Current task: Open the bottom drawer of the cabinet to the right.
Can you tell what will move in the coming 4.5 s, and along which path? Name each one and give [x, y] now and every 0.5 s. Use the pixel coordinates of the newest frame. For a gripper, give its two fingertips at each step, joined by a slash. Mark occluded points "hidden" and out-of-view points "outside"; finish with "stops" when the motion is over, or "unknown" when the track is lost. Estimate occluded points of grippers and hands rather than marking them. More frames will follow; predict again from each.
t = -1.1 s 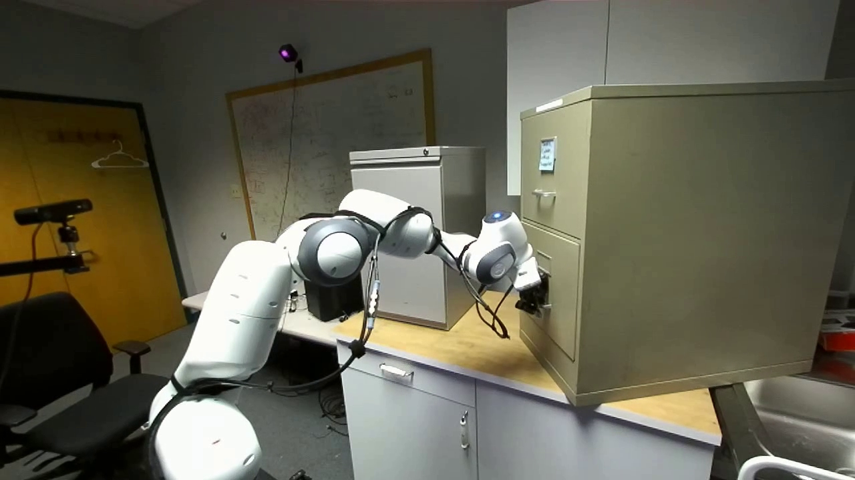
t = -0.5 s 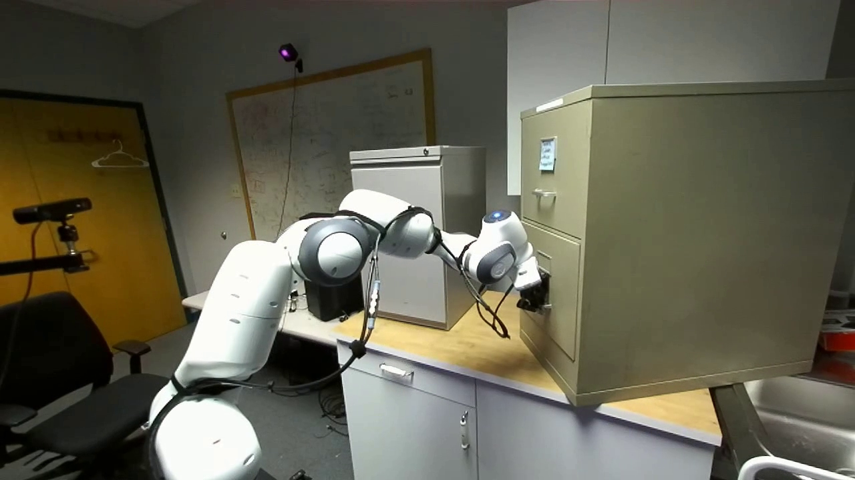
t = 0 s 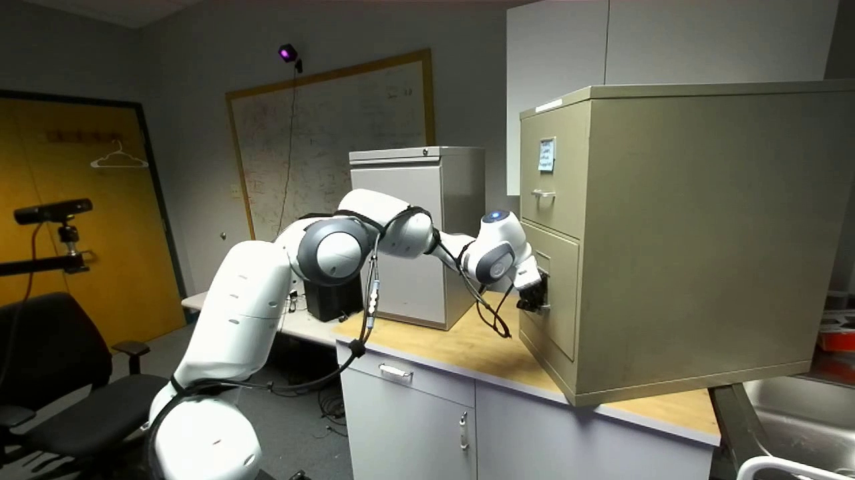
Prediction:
beige metal filing drawer: [550, 291] [549, 291] [543, 292] [531, 296] [516, 298] [512, 300] stops
gripper: [541, 312]/[543, 308] [540, 312]/[542, 307] [534, 313]/[536, 308] [508, 316]/[509, 312] [470, 322]/[471, 317] [441, 326]/[441, 321] [440, 326]/[441, 321] [442, 334]/[441, 321] [441, 341]/[441, 320] [442, 341]/[440, 320]

